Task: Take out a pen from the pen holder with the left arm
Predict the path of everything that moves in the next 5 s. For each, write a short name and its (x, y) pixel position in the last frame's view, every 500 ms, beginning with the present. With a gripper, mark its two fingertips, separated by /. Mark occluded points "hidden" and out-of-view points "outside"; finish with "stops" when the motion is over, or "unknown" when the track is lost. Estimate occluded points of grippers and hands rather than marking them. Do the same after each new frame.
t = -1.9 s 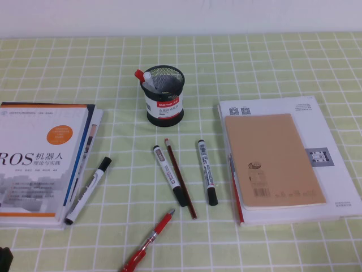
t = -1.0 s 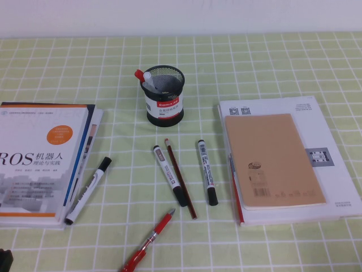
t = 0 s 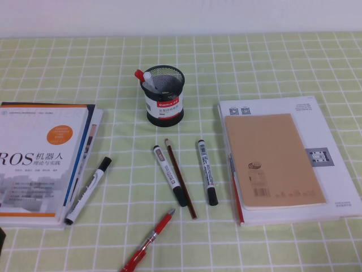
black pen with red cap: (154, 94) (154, 94) (154, 94) (154, 94) (154, 94) (154, 94) (154, 94) (154, 94) (154, 94) (153, 88) (153, 55)
robot's left gripper: outside outside outside (5, 112)/(5, 112) (90, 86)/(90, 86) (74, 63)/(74, 63) (100, 74)/(105, 76) (124, 65)/(138, 70) (144, 66)/(157, 71) (145, 66)/(147, 66) (149, 40)/(152, 41)

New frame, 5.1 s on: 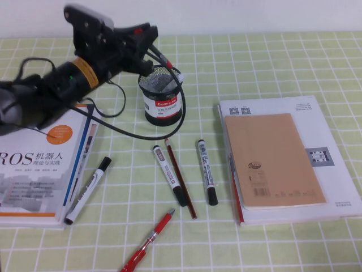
black pen with red cap: (153, 48) (147, 40) (130, 123) (126, 160) (125, 186) (123, 211) stops
robot's left gripper: (151, 29)/(153, 30) (146, 17)/(149, 19) (121, 110)/(124, 111) (129, 138)/(136, 139) (125, 115)/(141, 120) (147, 107)/(148, 108) (144, 95)/(144, 95) (106, 86)/(107, 86) (40, 119)/(40, 120) outside outside

